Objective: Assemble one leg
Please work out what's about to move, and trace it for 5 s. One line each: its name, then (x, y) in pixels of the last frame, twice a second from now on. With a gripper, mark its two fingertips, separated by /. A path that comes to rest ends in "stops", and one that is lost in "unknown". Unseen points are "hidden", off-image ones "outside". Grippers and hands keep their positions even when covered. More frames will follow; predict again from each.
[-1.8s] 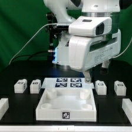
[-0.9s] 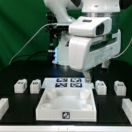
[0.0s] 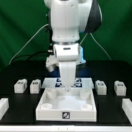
white square tabletop: (67, 105) (67, 105) (69, 104) (69, 104) (78, 108) (99, 113) stops
gripper: (67, 91)/(66, 83) (68, 97)/(67, 89) (67, 93)/(67, 92) (67, 93)/(67, 92) (75, 97)/(75, 96) (94, 101)/(93, 100) (95, 103)/(94, 102) (95, 107)/(93, 99) (95, 109)/(93, 97) (94, 99)/(95, 89) (111, 82)/(124, 76)

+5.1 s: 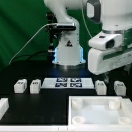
white table leg with tags: (120, 88) (120, 88) (120, 88) (120, 88) (120, 88) (122, 88) (123, 88) (122, 83) (120, 71) (117, 68) (113, 68)
gripper: (110, 82)/(125, 76) (112, 83)/(131, 81) (111, 84)/(130, 83) (113, 83)/(131, 82) (114, 88)/outside (117, 89)/(130, 87) (120, 88)/(127, 87) (119, 87)/(127, 85) (116, 68)/(125, 67) (110, 65)/(120, 63) (110, 66)/(121, 64)

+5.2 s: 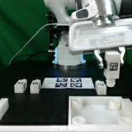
white table leg with tags: (112, 68) (120, 84) (126, 99) (126, 103) (126, 105) (125, 107) (125, 107) (125, 107) (125, 107) (125, 107) (127, 108)
gripper: (106, 68)/(117, 66) (117, 80)/(129, 78) (119, 98)/(131, 96) (120, 104)/(131, 102) (120, 106)/(131, 104) (116, 108)/outside (112, 109)/outside (113, 99)/outside (109, 99)/outside (113, 99)/outside (119, 101)/outside

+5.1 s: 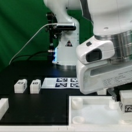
white table leg with tags: (127, 108) (125, 107) (124, 107) (124, 107) (124, 107) (124, 107) (124, 107) (125, 106) (126, 107) stops
gripper: (120, 100)/outside (119, 99)/outside (123, 98)/outside (131, 99)/outside (126, 97)/outside (119, 100)/outside (117, 101)/outside (125, 99)/outside (130, 100)/outside (121, 100)/outside (110, 105)/outside

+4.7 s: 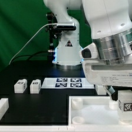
gripper: (117, 101)/outside (110, 105)/outside (119, 104)/outside (121, 103)/(127, 107) (124, 102)/(125, 107) (117, 99)/outside (112, 104)/outside (121, 105)/outside (122, 103)/(131, 106) (126, 103)/(130, 109) (121, 102)/outside

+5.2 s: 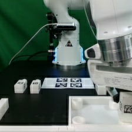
gripper: (119, 103)/outside (109, 107)/outside (119, 105)/(131, 107) (124, 104)/(126, 109) (125, 103)/(125, 111) (120, 102)/outside (113, 105)/outside (120, 106)/outside (125, 105)/(129, 110) (127, 105)/(128, 111) (120, 104)/outside

